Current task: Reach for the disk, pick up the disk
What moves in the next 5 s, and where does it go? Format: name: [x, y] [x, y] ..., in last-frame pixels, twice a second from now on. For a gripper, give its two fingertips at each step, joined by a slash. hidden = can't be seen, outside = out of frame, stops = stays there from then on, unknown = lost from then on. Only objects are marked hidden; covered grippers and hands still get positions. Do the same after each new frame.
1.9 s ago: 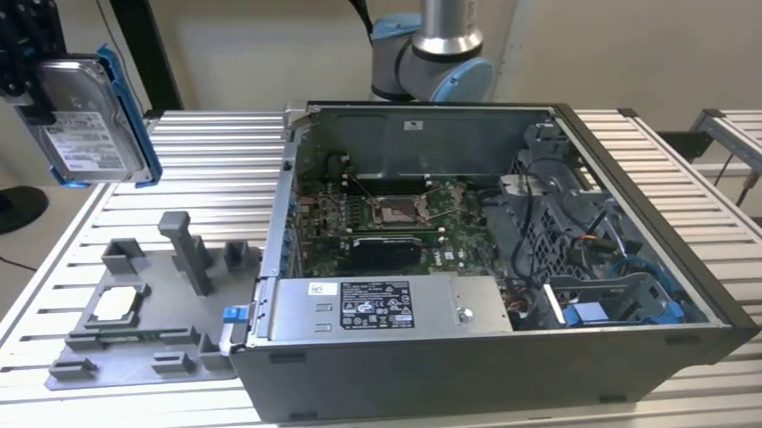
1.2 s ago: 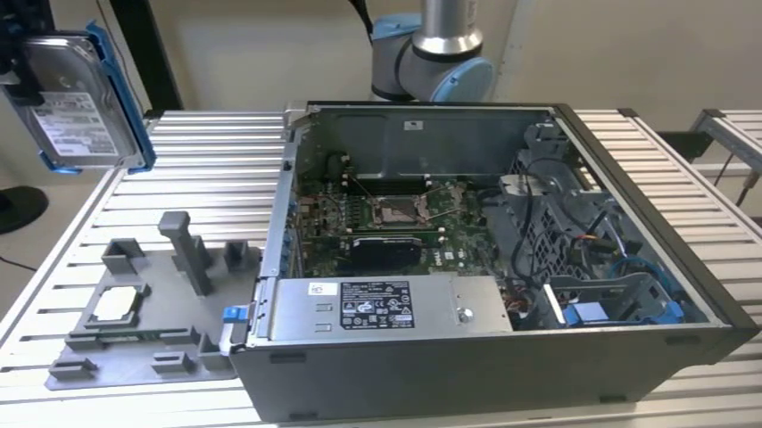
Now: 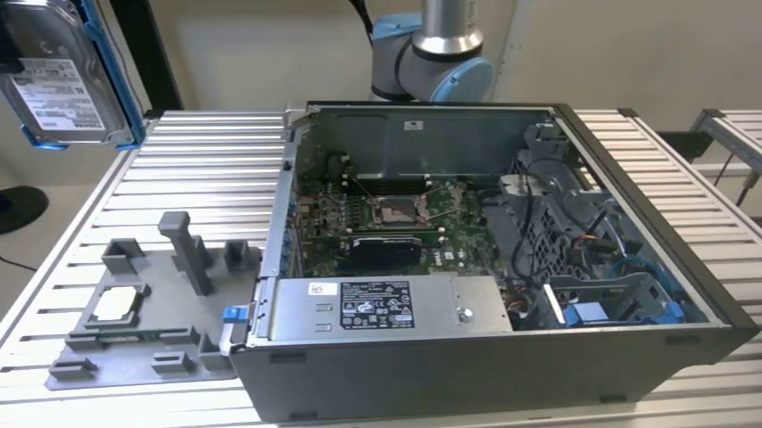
hard disk in blue caddy: [57, 70] [57, 70] [62, 70] [73, 70] [90, 70] [110, 70] [131, 70] [150, 70] [168, 70] [186, 70] [205, 70]
gripper: [29, 68]/[29, 68] [28, 69]/[28, 69] [30, 69]/[30, 69] [44, 69]/[44, 69] [64, 68]/[64, 68] [85, 68]/[85, 68] [105, 68]/[105, 68] [128, 68]/[128, 68] [147, 68]/[147, 68] [167, 68]/[167, 68] [186, 68]/[186, 68]

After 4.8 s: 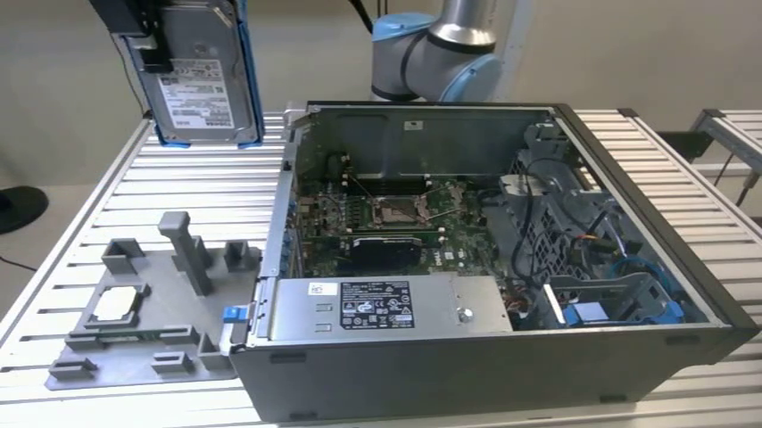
hard disk in blue caddy: [198, 70] [216, 70] [233, 70] [252, 70] [270, 70] [288, 70] [307, 70] [325, 70] [343, 69] [361, 69] [379, 68]
gripper: [179, 68]/[179, 68] [198, 67]/[198, 67] [217, 67]/[217, 67] [235, 67]/[235, 67] [257, 67]/[257, 67] [280, 67]/[280, 67] [297, 67]/[297, 67] [315, 67]/[315, 67] [333, 67]/[333, 67] [349, 67]/[349, 67] [367, 67]/[367, 67]

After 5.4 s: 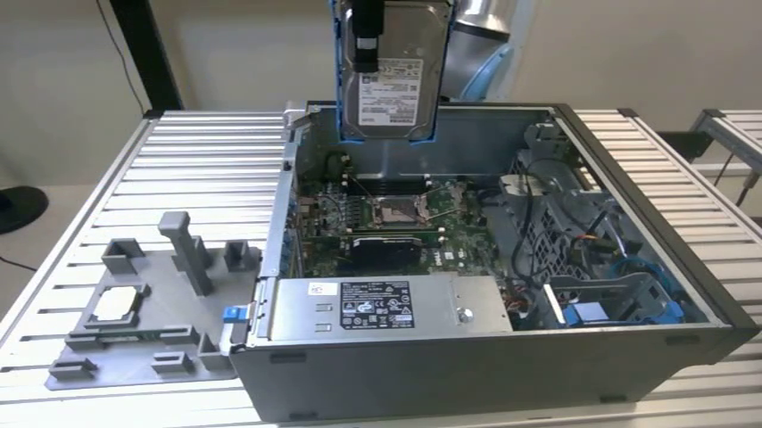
hard disk in blue caddy: [393, 68] [407, 68] [422, 68] [436, 68] [450, 68] [464, 68] [478, 68] [494, 68] [513, 68] [531, 68] [550, 68]
gripper: [380, 67]/[380, 67] [397, 67]/[397, 67] [411, 67]/[411, 67] [424, 66]/[424, 66] [436, 66]/[436, 66] [447, 66]/[447, 66] [461, 66]/[461, 66] [481, 66]/[481, 66] [500, 66]/[500, 66] [519, 66]/[519, 66] [536, 66]/[536, 66]

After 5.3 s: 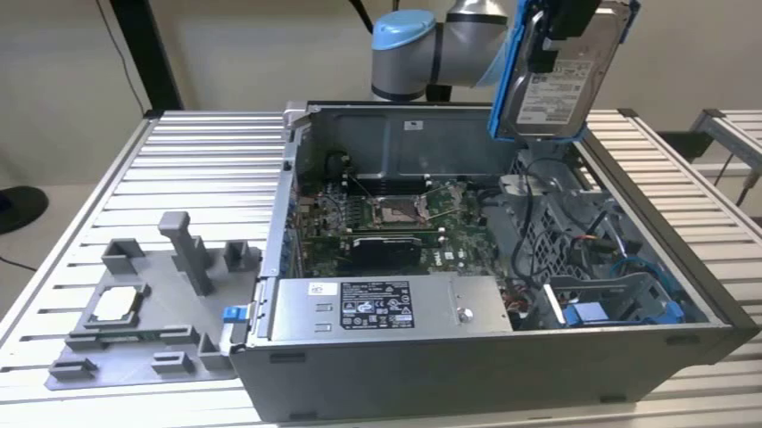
hard disk in blue caddy: [561, 68] [574, 68] [580, 68] [582, 68] [582, 68] [585, 71] [589, 73] [592, 76] [597, 81] [602, 86] [608, 92]
gripper: [545, 66]/[545, 66] [556, 66]/[556, 66] [563, 66]/[563, 66] [563, 66]/[563, 66] [563, 66]/[563, 66] [564, 67]/[564, 67] [568, 71]/[568, 71] [573, 76]/[573, 76] [577, 81]/[577, 81] [581, 86]/[581, 86] [586, 92]/[586, 92]

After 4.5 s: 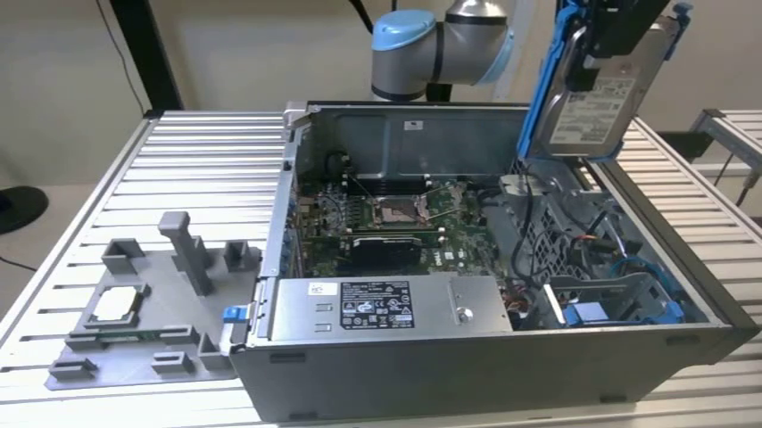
hard disk in blue caddy: [602, 86] [608, 92] [613, 98] [619, 105] [626, 111] [632, 118] [639, 125] [646, 133] [654, 141] [663, 151] [674, 161]
gripper: [581, 86]/[581, 86] [586, 92]/[586, 92] [591, 98]/[591, 98] [597, 104]/[597, 104] [603, 111]/[603, 111] [610, 117]/[610, 117] [616, 124]/[616, 124] [623, 132]/[623, 132] [631, 140]/[631, 140] [640, 150]/[640, 150] [650, 161]/[650, 161]

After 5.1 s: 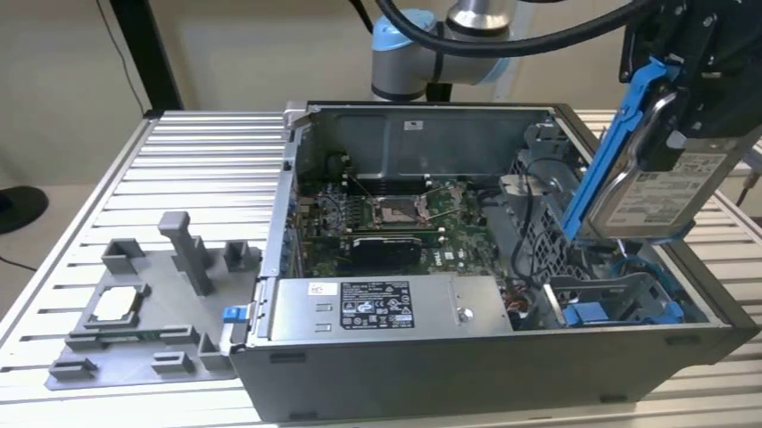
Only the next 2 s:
hard disk in blue caddy: [676, 163] [687, 175] [694, 183] [696, 185] [699, 188]
gripper: [652, 163]/[652, 163] [663, 175]/[663, 175] [673, 186]/[673, 186] stops

